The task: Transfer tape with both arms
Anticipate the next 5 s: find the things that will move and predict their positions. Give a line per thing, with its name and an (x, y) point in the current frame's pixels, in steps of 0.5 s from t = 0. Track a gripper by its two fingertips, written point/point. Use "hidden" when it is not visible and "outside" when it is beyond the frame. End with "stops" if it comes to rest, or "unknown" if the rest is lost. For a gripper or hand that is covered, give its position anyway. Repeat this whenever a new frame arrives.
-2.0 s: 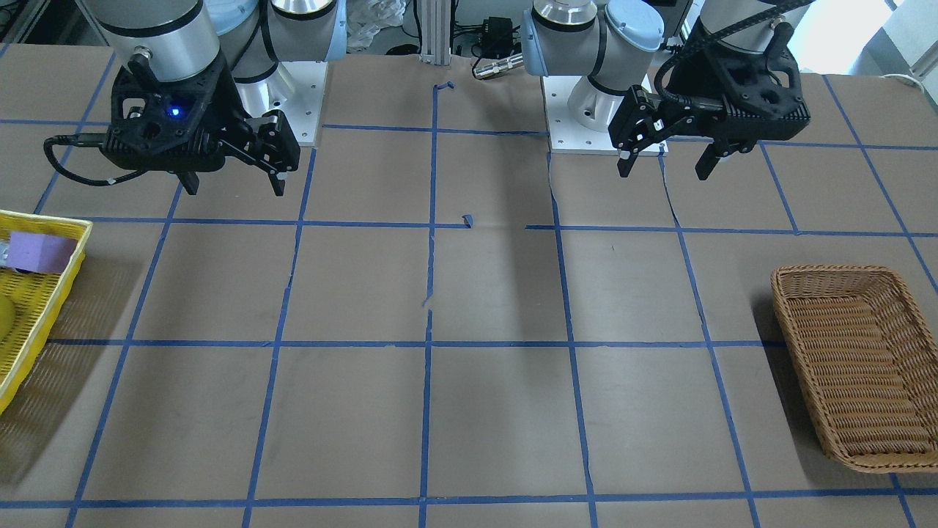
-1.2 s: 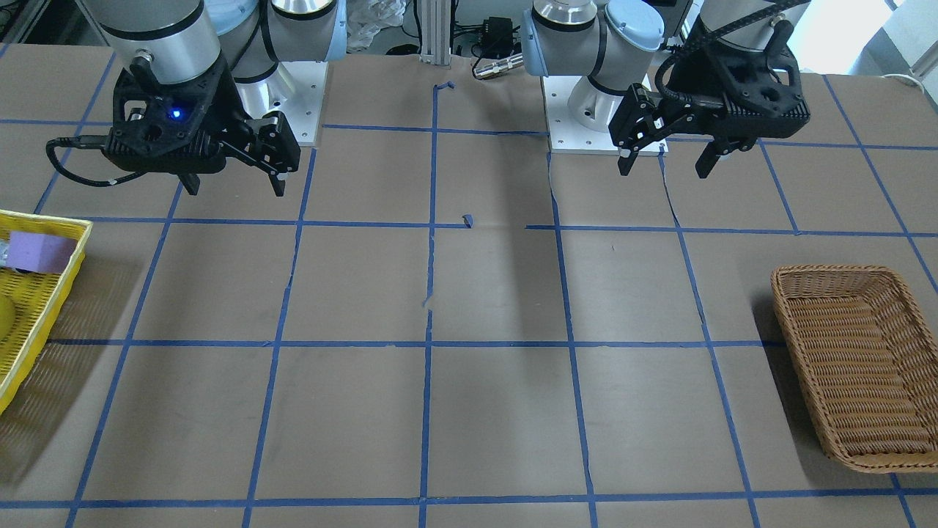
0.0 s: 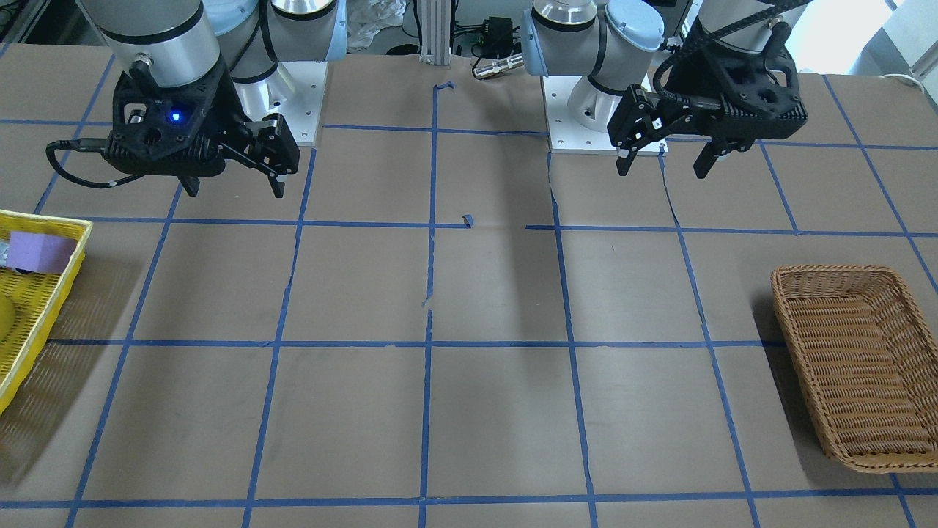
robot's right gripper: (278, 192)/(200, 190) (280, 191)/(202, 190) (260, 196)/(183, 195) (93, 282)/(17, 277) outside outside outside outside outside outside outside

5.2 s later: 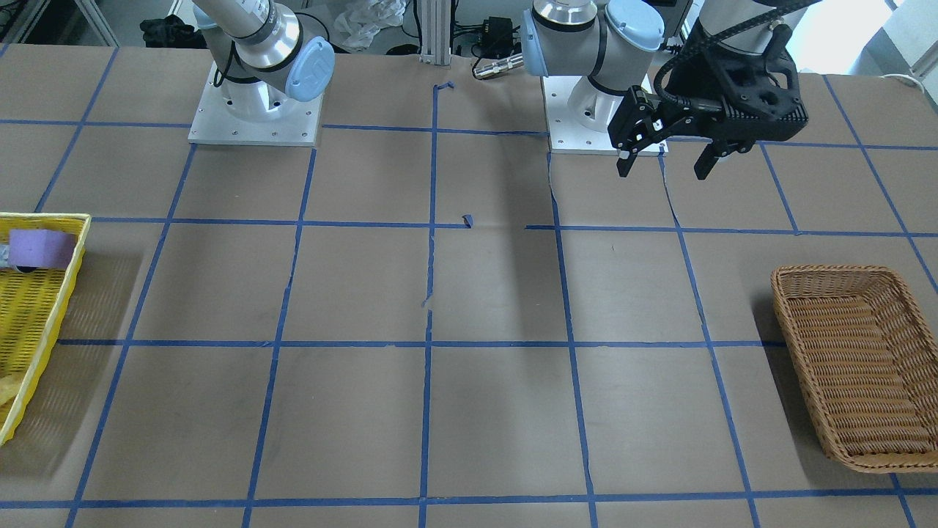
yellow tape roll: hidden (120, 356) (180, 357) (287, 358) (394, 359) (429, 359) (431, 358) (432, 358) stops
robot's left gripper: (694, 174)/(624, 173) (694, 176)/(623, 174) (694, 176)/(623, 174) (693, 177)/(622, 175) (692, 182)/(623, 181) (692, 186)/(622, 183) (663, 244)/(601, 249) (575, 293)/(528, 314) (491, 320)/(446, 350) (487, 326)/(444, 354) (477, 331)/(447, 349)
robot's right gripper: outside (47, 326)/(30, 326) (279, 338)/(265, 336) (420, 344)/(407, 343) (463, 349)/(451, 347) (470, 347)/(431, 344) (380, 314)/(314, 312) (330, 247)/(258, 251) (326, 239)/(253, 246) (318, 226)/(245, 232) (261, 220)/(185, 220)

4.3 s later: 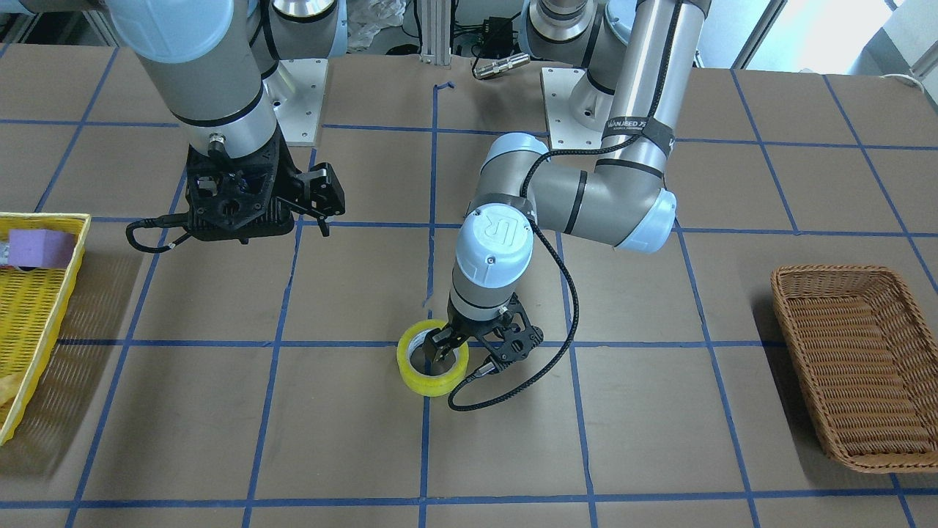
yellow tape roll: (432, 358) (437, 359) (441, 359) (550, 357) (705, 354) (808, 355) (829, 363) (850, 371) (860, 375) stops
robot's left gripper: (488, 324)/(444, 354) (478, 330)/(446, 350) (470, 342)/(459, 347) (562, 362)/(548, 363) (751, 358)/(737, 357) (885, 370)/(870, 365) (908, 375)/(889, 369) outside/(882, 344) (894, 303)/(833, 284) (783, 246)/(712, 240) (690, 205)/(616, 202)
robot's right gripper: (323, 230)/(250, 236) (284, 224)/(209, 226) (252, 203)/(176, 202) (250, 190)/(174, 189) stops

